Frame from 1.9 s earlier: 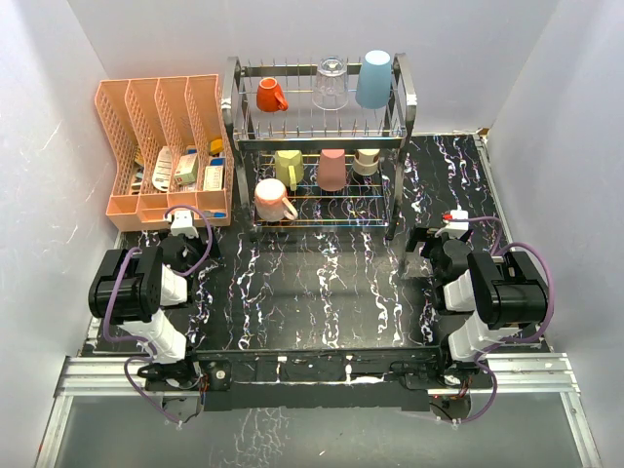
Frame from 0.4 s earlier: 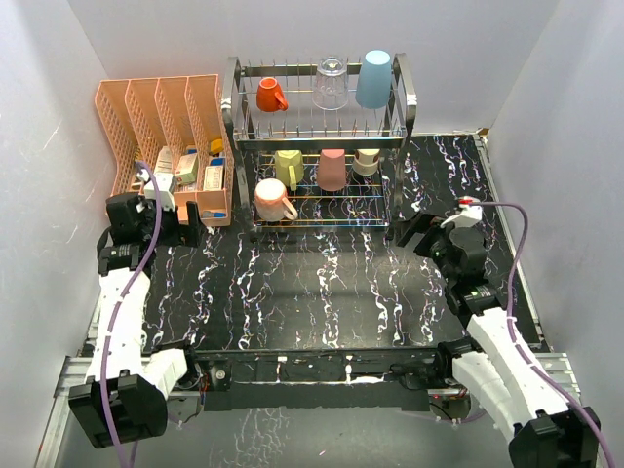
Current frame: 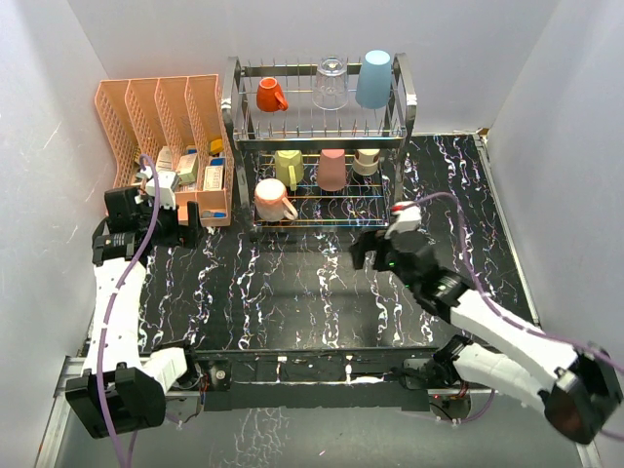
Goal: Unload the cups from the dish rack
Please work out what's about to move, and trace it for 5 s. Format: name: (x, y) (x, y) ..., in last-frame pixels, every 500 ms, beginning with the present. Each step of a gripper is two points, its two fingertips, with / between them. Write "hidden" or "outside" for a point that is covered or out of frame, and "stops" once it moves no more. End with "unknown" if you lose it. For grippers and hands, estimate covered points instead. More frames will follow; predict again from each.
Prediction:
light pink mug: (274, 200) (274, 200) (274, 200) (274, 200) (275, 199) (277, 203) (293, 205) (292, 211) (283, 231) (258, 248) (248, 252)
robot's left gripper: (170, 226)/(204, 231) (168, 230)/(202, 237) (175, 232)/(207, 241) (183, 237)/(212, 249) (184, 239)/(213, 252) (183, 238)/(212, 253) (187, 237)/(215, 259) (192, 234)/(218, 260) (208, 232)/(230, 262) (229, 245)/(246, 280) (225, 247)/(242, 279)
robot's right gripper: (350, 247)/(383, 243) (301, 232)/(332, 219) (289, 227)/(311, 213) (281, 215)/(299, 204) (287, 212)/(291, 209) (289, 213)/(292, 210) (298, 207)/(302, 205) (296, 209)/(300, 209) (284, 223)/(288, 224) (258, 234)/(261, 237) (244, 240)/(245, 243)

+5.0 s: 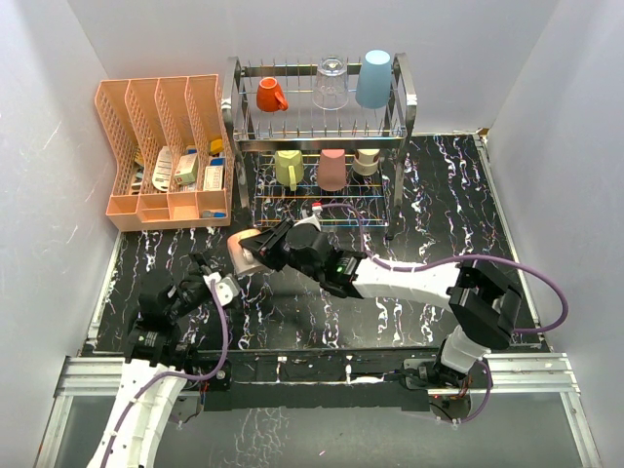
light pink mug: (248, 252) (241, 252) (235, 252) (234, 259) (232, 265) (238, 271) (244, 273) stops
robot's left gripper: (224, 246)/(242, 278) (220, 244)/(241, 271) (218, 238)/(231, 250) (226, 245)/(229, 248) (224, 255)/(226, 258) (229, 266)/(232, 269) (236, 266)/(238, 268) (223, 239)/(245, 261) (193, 242)/(220, 261) (198, 246)/(223, 266) (200, 252)/(223, 273)
robot's right gripper: (242, 241)/(244, 244) (232, 243)/(234, 246) (226, 245)/(227, 248) (240, 246)/(241, 249) (273, 249)/(295, 265) (331, 223)/(362, 232) (340, 225)/(372, 226) (324, 219)/(354, 217) (287, 199)/(313, 194) (283, 185)/(304, 180) (289, 177)/(294, 176)

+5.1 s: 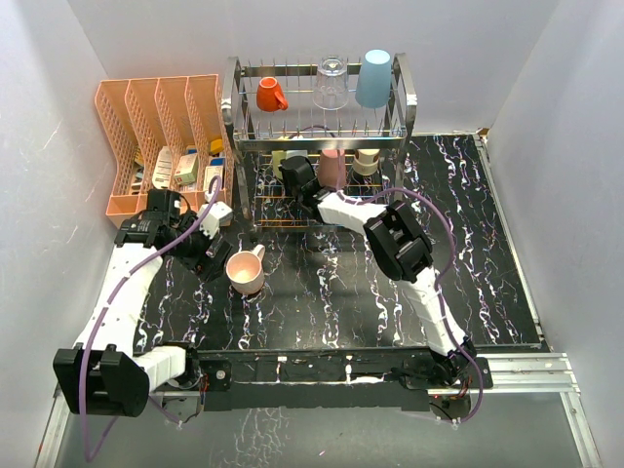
yellow-green mug: (287, 159) (292, 180) (300, 191) (306, 187) (300, 222) (285, 241) (280, 247) (277, 284) (289, 272) (292, 267) (292, 265)
robot's left gripper: (199, 252)/(223, 274) (200, 254)/(224, 276) (203, 244)/(227, 267) (211, 226)/(233, 252) (239, 219)/(253, 254) (260, 221)/(267, 252) (269, 230)/(270, 234) (279, 267)/(279, 271) (287, 258)/(287, 262) (283, 232)/(287, 263) (234, 224)/(246, 260)
robot's right gripper: (289, 178)/(294, 177) (298, 200)/(303, 198) (305, 210)/(310, 210) (303, 208)/(308, 208) (297, 245)/(301, 247) (282, 261)/(284, 265) (273, 258)/(276, 272) (353, 226)/(362, 247) (373, 230)/(391, 247) (373, 223)/(396, 238) (332, 217)/(361, 223)

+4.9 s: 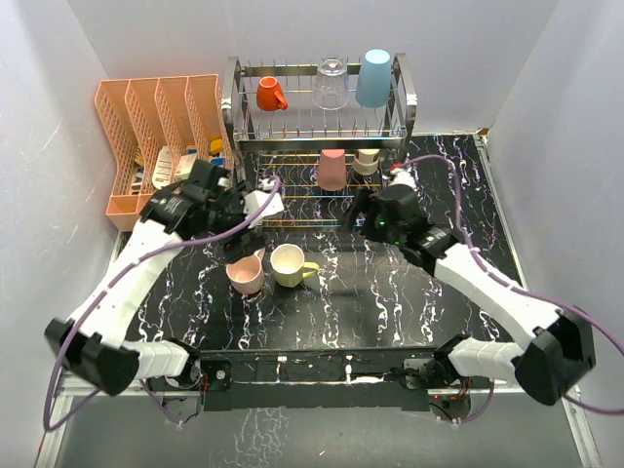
dusty pink tumbler: (331, 168) (331, 168) (332, 167) (332, 166) (332, 166) (332, 166) (335, 169) (337, 186) (343, 210) (343, 241) (337, 251)
robot's left gripper: (243, 218)/(254, 253) (222, 233)/(239, 264) (227, 215)/(248, 239) (228, 219)/(249, 243) (225, 231)/(245, 258) (225, 235)/(243, 265) (227, 235)/(244, 265) (227, 231)/(243, 263) (250, 220)/(262, 257) (303, 218)/(306, 256) (318, 233)/(319, 248)
robot's right gripper: (340, 219)/(369, 226) (345, 211)/(374, 214) (379, 209)/(404, 216) (338, 203)/(371, 205) (325, 182)/(356, 180) (323, 164)/(353, 163) (320, 167)/(346, 165) (320, 195)/(347, 193) (329, 197)/(355, 203) (327, 234)/(341, 249) (320, 241)/(323, 263)

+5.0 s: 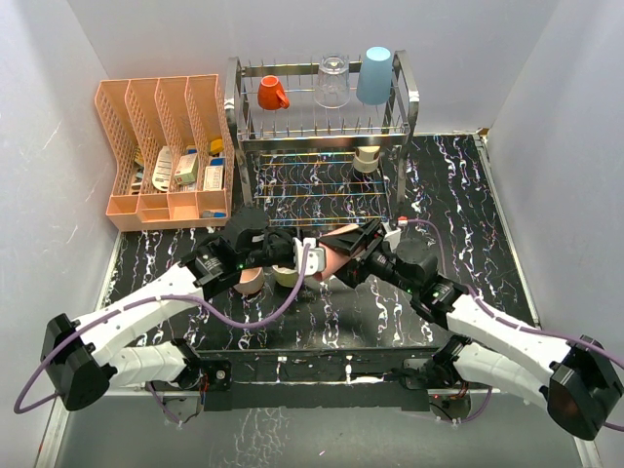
robot's left gripper: (318, 236)/(319, 246) (326, 223)/(326, 226) (326, 233)/(326, 236) (326, 236)/(326, 239) (327, 223)/(329, 250) (286, 191)/(295, 232) (244, 228)/(257, 264) (243, 235)/(255, 272) (244, 241)/(253, 279) (247, 244)/(255, 282) (248, 245)/(254, 284)
robot's right gripper: (320, 241)/(323, 263) (363, 232)/(367, 259) (386, 251)/(404, 278) (399, 248)/(422, 273) (403, 243)/(428, 266) (371, 225)/(402, 239) (325, 202)/(359, 206) (332, 188)/(364, 191) (340, 168)/(370, 170) (352, 150)/(382, 154) (354, 150)/(378, 151)

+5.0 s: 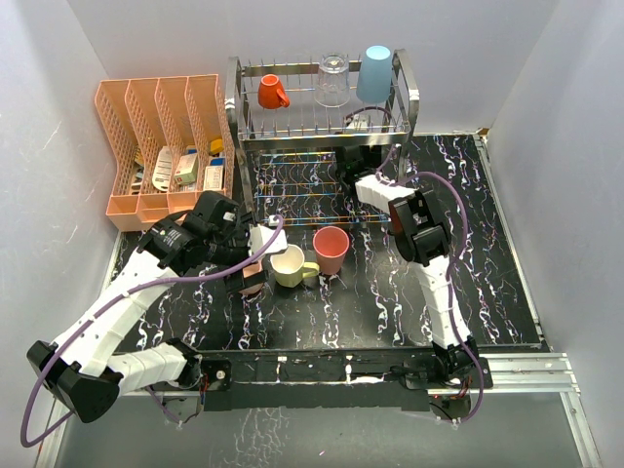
dusty pink tumbler: (331, 251) (331, 251) (331, 251) (332, 254) (334, 259) (335, 266) stops
small cream cup: hidden hidden hidden hidden hidden hidden (375, 222) (387, 222) (401, 220) (395, 221) (390, 221)
two-tier metal dish rack: (322, 144) (323, 145) (323, 145) (331, 154) (338, 160) (343, 166) (343, 166) (345, 165) (349, 161) (353, 155) (357, 149)
robot's left gripper: (248, 245)/(254, 284) (248, 246)/(254, 285) (249, 240)/(257, 279) (261, 220)/(271, 259) (273, 208)/(283, 245) (286, 182)/(298, 220) (290, 185)/(302, 221) (291, 185)/(302, 221) (280, 181)/(291, 216) (282, 177)/(293, 210) (326, 202)/(329, 241)
robot's right gripper: (354, 149)/(378, 151) (346, 155)/(369, 155) (330, 172)/(355, 171) (350, 198)/(377, 200) (344, 218)/(370, 218) (347, 228)/(373, 228) (351, 225)/(379, 224) (361, 218)/(390, 218) (388, 211)/(413, 218) (394, 194)/(417, 204) (381, 199)/(398, 211)

